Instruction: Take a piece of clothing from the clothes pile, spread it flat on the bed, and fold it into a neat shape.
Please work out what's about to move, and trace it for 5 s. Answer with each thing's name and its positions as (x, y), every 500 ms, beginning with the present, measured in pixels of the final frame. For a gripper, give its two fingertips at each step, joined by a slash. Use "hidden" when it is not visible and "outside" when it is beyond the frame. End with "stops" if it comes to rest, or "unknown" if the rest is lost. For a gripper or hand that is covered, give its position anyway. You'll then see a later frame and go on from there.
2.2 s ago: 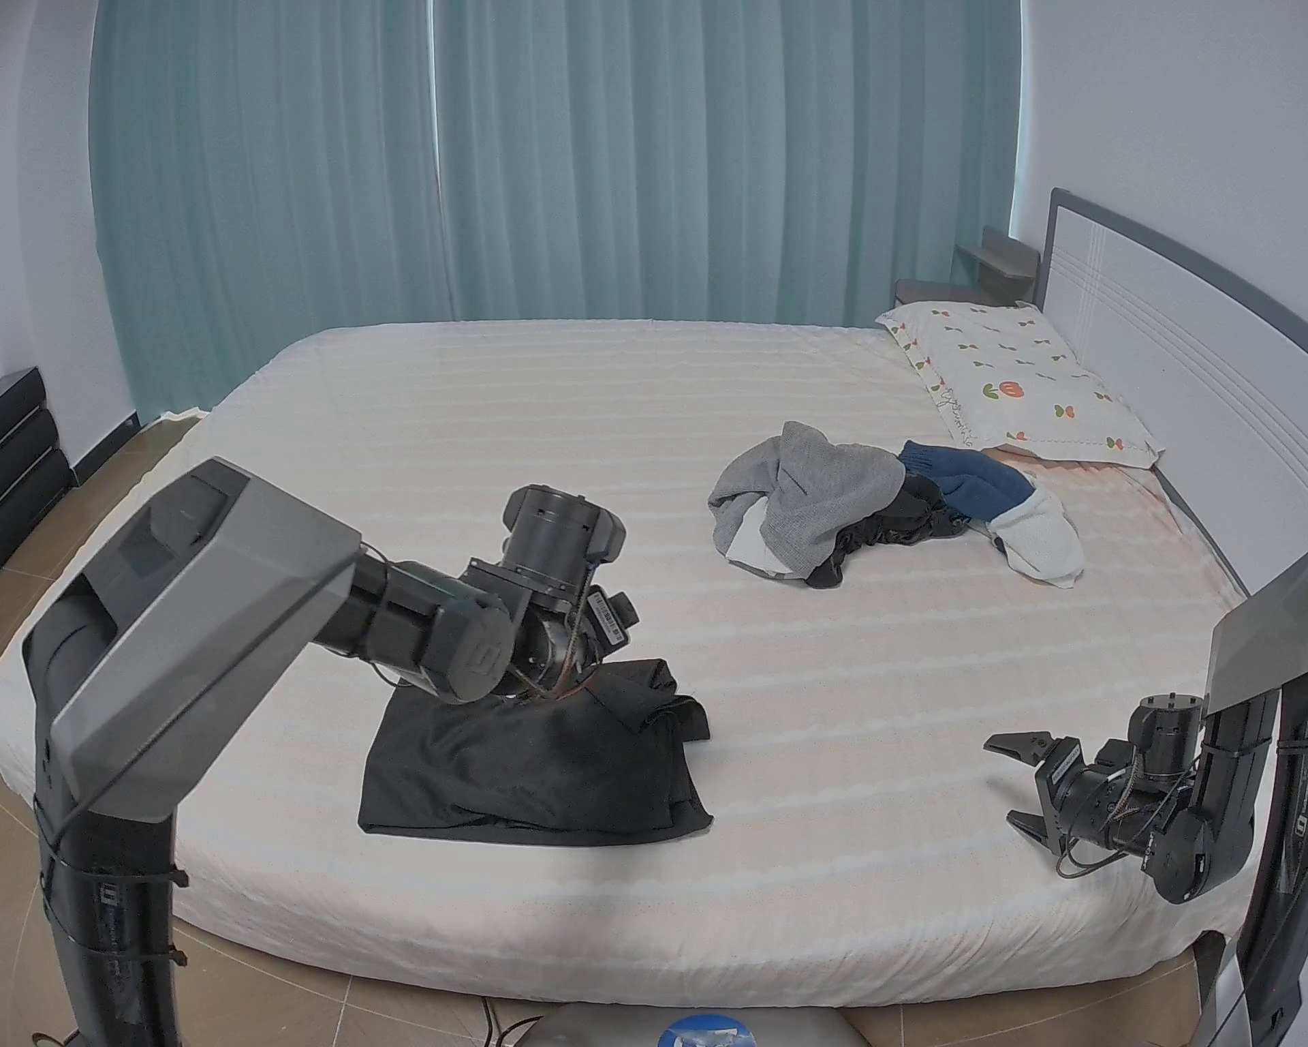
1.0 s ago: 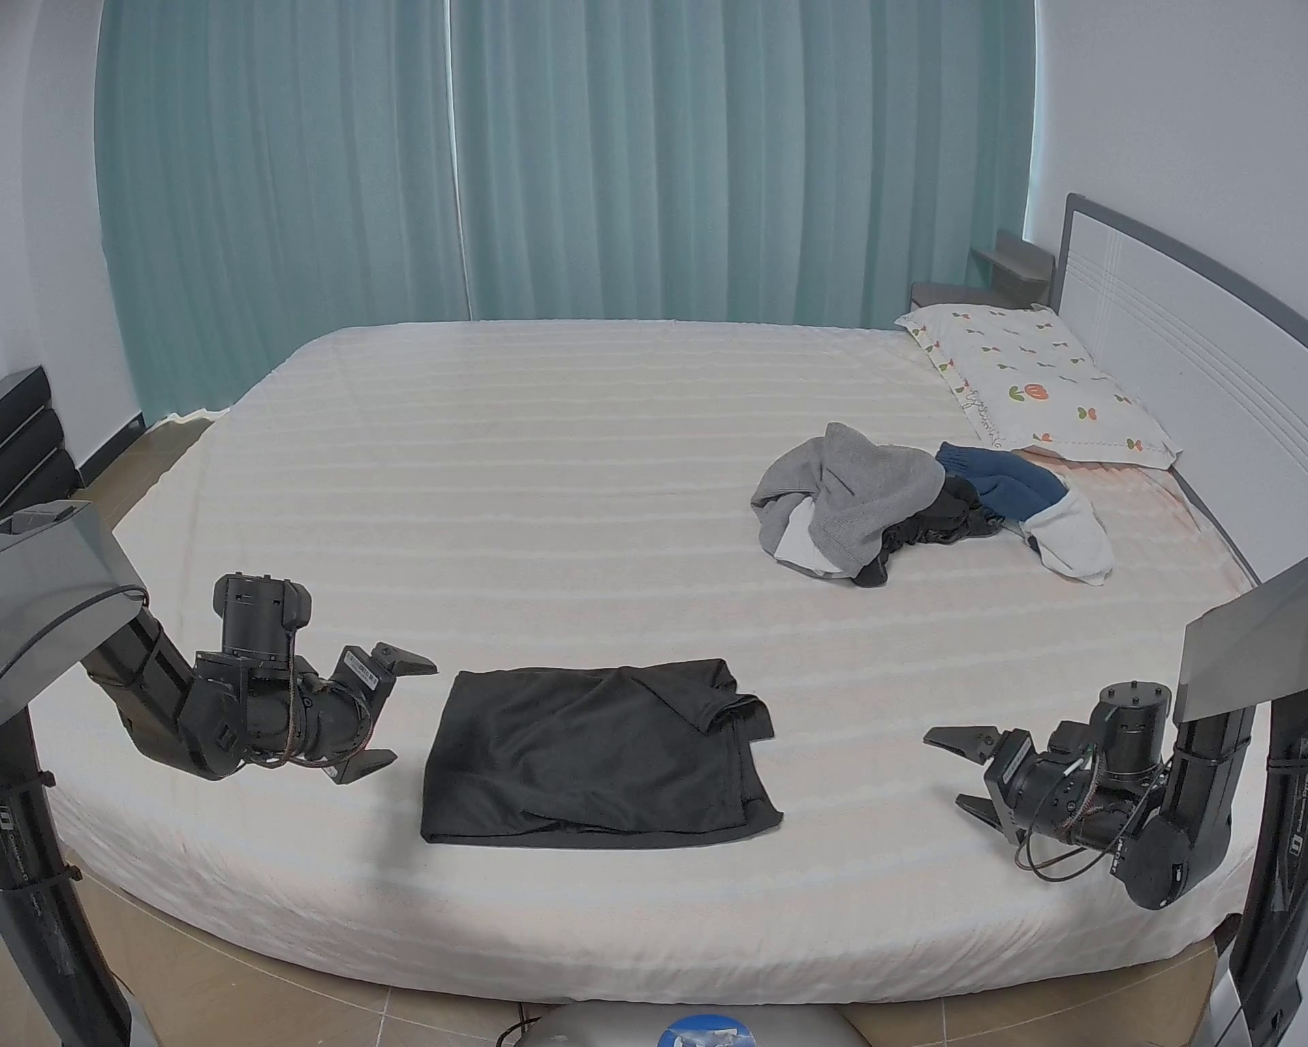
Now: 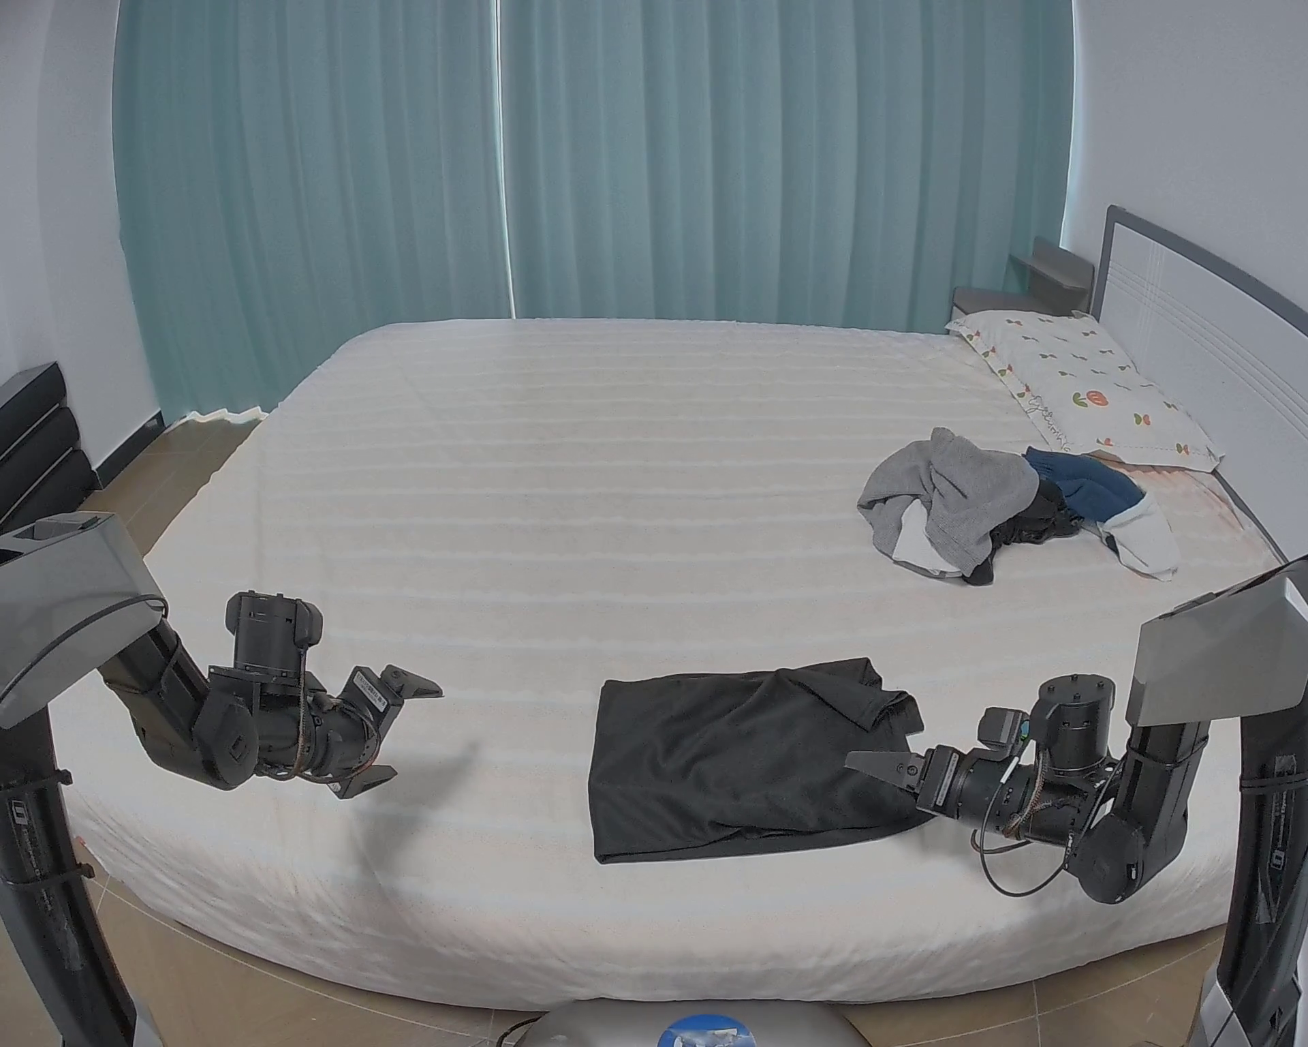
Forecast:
robot's right gripper: (857, 746)/(908, 770) (869, 765)/(922, 785) (882, 797)/(904, 804) (926, 789)/(929, 790) (941, 796)/(944, 797) (932, 795)/(965, 798) (880, 710)/(935, 727) (807, 680)/(856, 722) (814, 669)/(866, 708) (838, 616)/(888, 656) (856, 623)/(905, 661)

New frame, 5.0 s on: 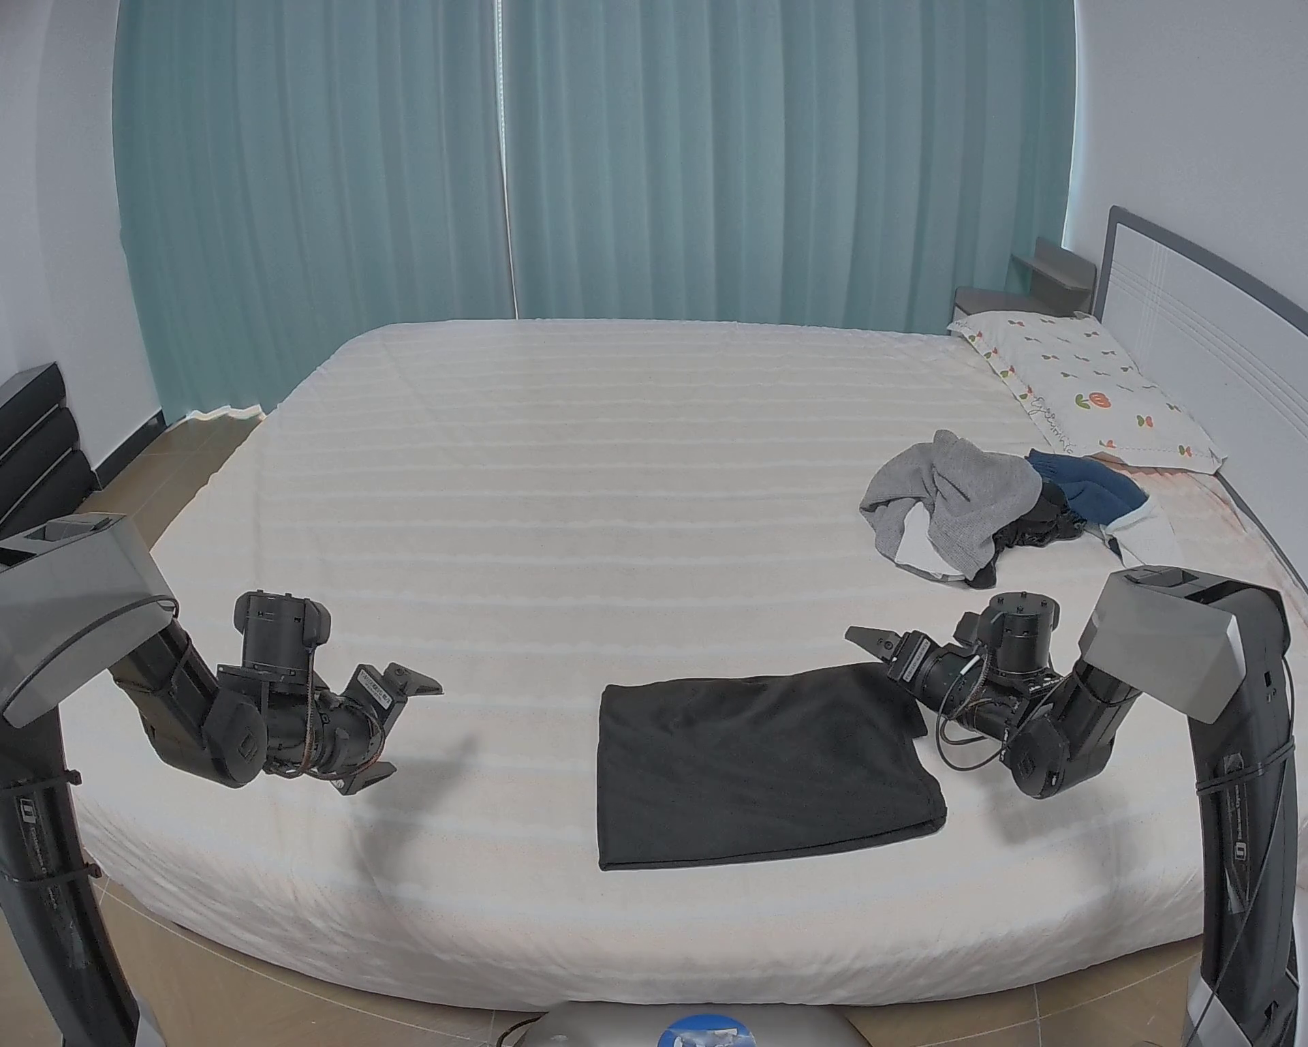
black folded garment: (762, 767) (763, 765) (764, 764) (764, 761) (763, 750) (759, 716) stops
robot's right gripper: (856, 623)/(905, 661) (865, 638)/(907, 669) (904, 653)/(907, 655) (907, 651)/(915, 658) (898, 672)/(945, 707) (888, 696)/(938, 724) (895, 735)/(915, 744) (925, 746)/(928, 747) (892, 715)/(941, 737) (877, 713)/(918, 733) (908, 733)/(911, 734)

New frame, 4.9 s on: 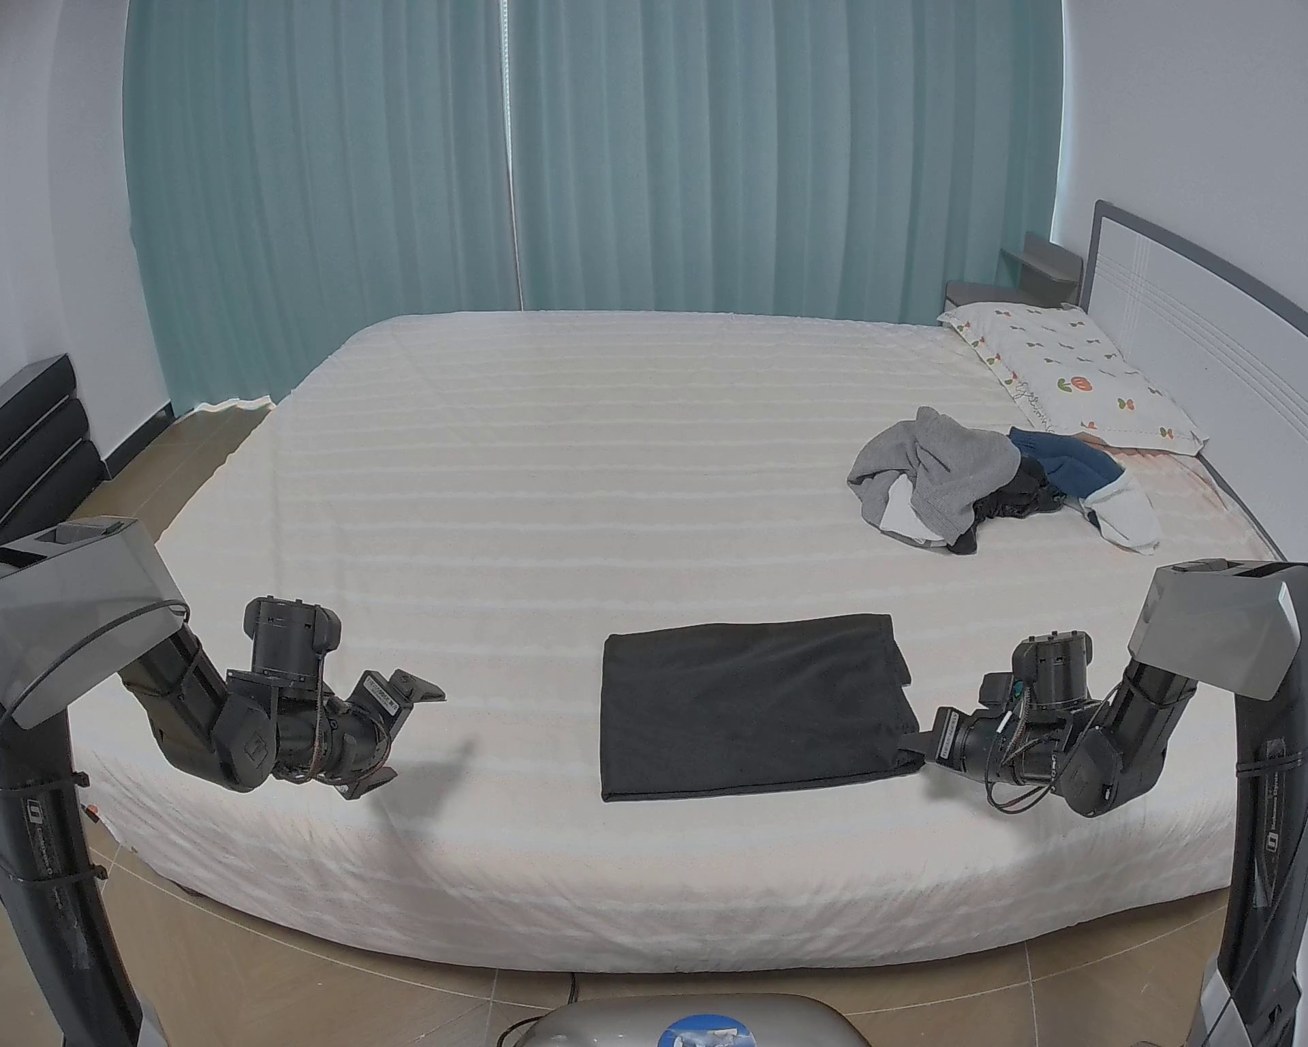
black folded garment: (758, 708) (758, 710) (758, 710) (758, 718) (757, 727) (740, 734) (662, 736) (646, 744) (636, 748) stops
robot's left gripper: (394, 772)/(441, 698) (394, 772)/(441, 699) (392, 766)/(437, 690) (391, 758)/(433, 679) (391, 756)/(433, 678) (419, 751)/(464, 673) (434, 760)/(486, 687) (447, 724)/(507, 667) (460, 744)/(526, 705) (465, 755)/(532, 716) (490, 740)/(494, 737)
robot's right gripper: (905, 732)/(908, 733) (916, 739)/(919, 740) (899, 687)/(949, 722) (913, 648)/(950, 699) (914, 650)/(948, 704) (911, 655)/(946, 708) (912, 642)/(942, 697) stops

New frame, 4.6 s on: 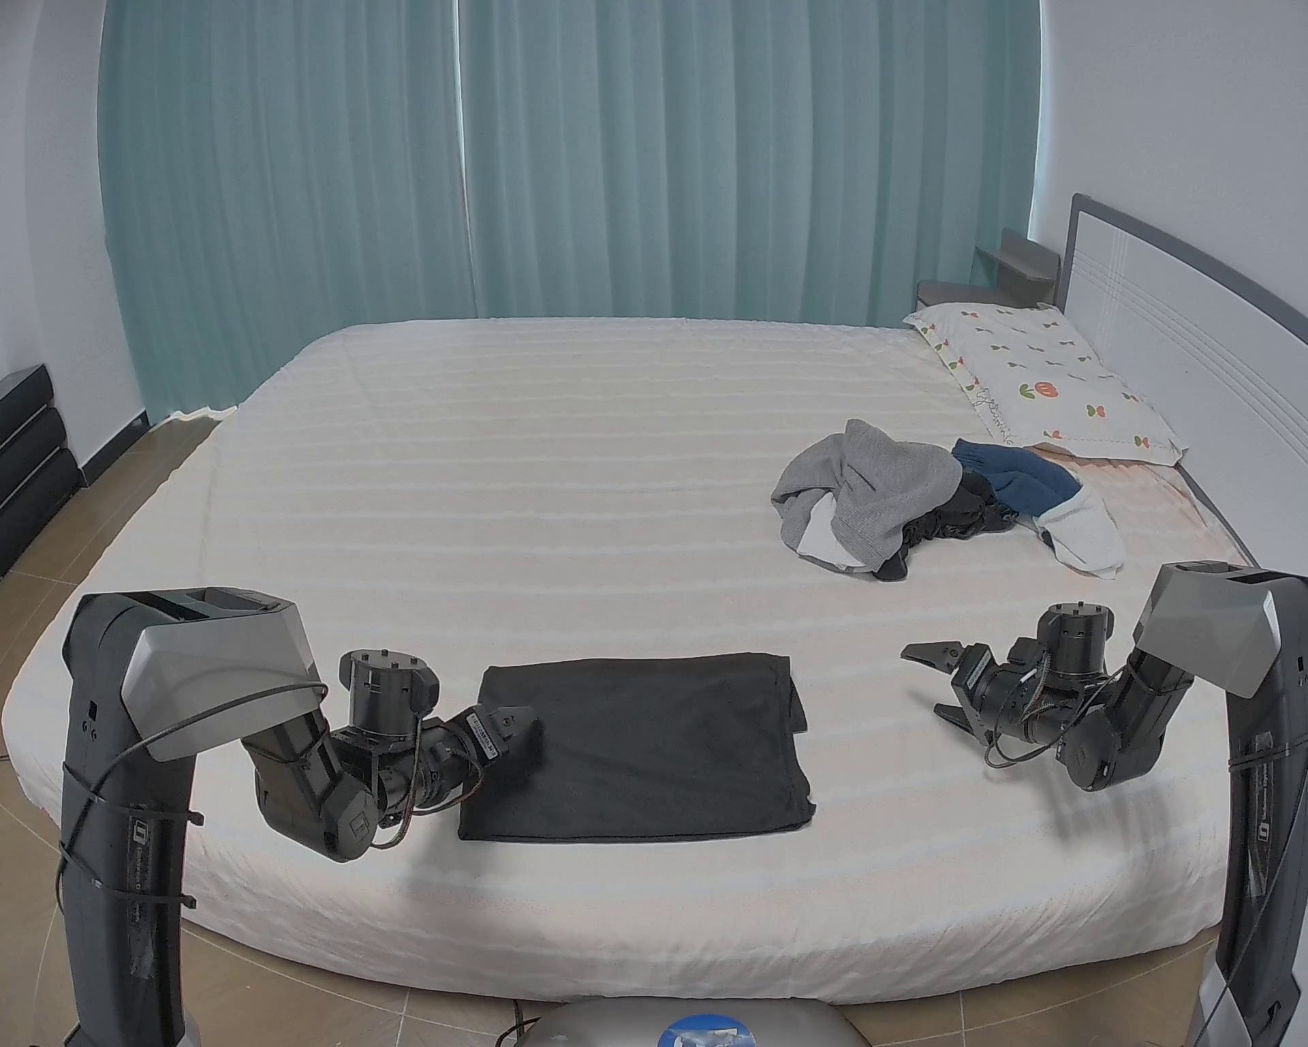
black folded garment: (636, 748) (634, 748) (632, 748) (639, 748) (641, 754) (644, 757) (646, 760) (650, 765) (656, 772) stops
robot's left gripper: (467, 754)/(531, 717) (485, 740)/(489, 737) (478, 734)/(483, 731) (475, 737)/(480, 733) (475, 736)/(479, 733) (474, 742)/(478, 739) (473, 743)/(477, 739) (479, 750)/(483, 746) (472, 785)/(528, 750) (440, 768)/(505, 719) (358, 687)/(430, 635)
robot's right gripper: (908, 644)/(938, 699) (908, 645)/(939, 700) (908, 646)/(939, 701) (904, 643)/(936, 698) (870, 658)/(909, 710) (856, 665)/(896, 716) (854, 668)/(894, 719) (846, 669)/(887, 719) (842, 671)/(884, 722) (815, 686)/(861, 733) (829, 672)/(884, 715)

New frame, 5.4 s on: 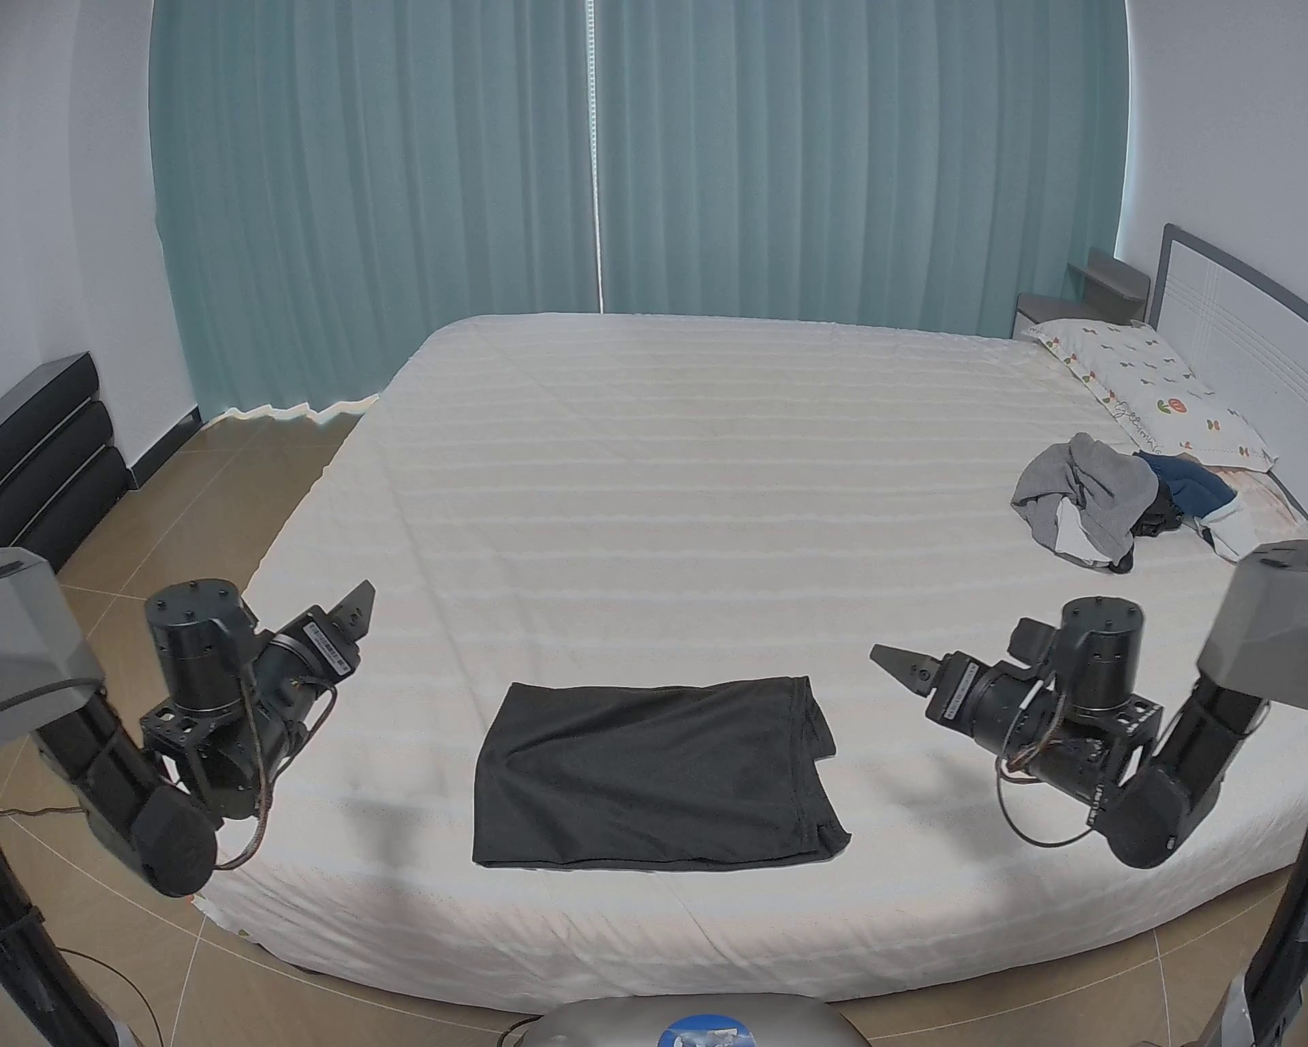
robot's left gripper: (288, 646)/(365, 592) (102, 555)/(182, 489) outside/(33, 553) outside outside outside/(19, 829) outside/(48, 856) outside/(79, 868) (43, 861)/(127, 898) (62, 870)/(156, 922) (62, 871)/(155, 922)
robot's right gripper: (879, 642)/(945, 674) (1054, 640)/(1126, 634) (1166, 790)/(1234, 749) (1254, 864)/outside outside (1280, 822)/outside (1254, 857)/outside (1237, 872)/outside (1223, 887)/(1297, 829) stops

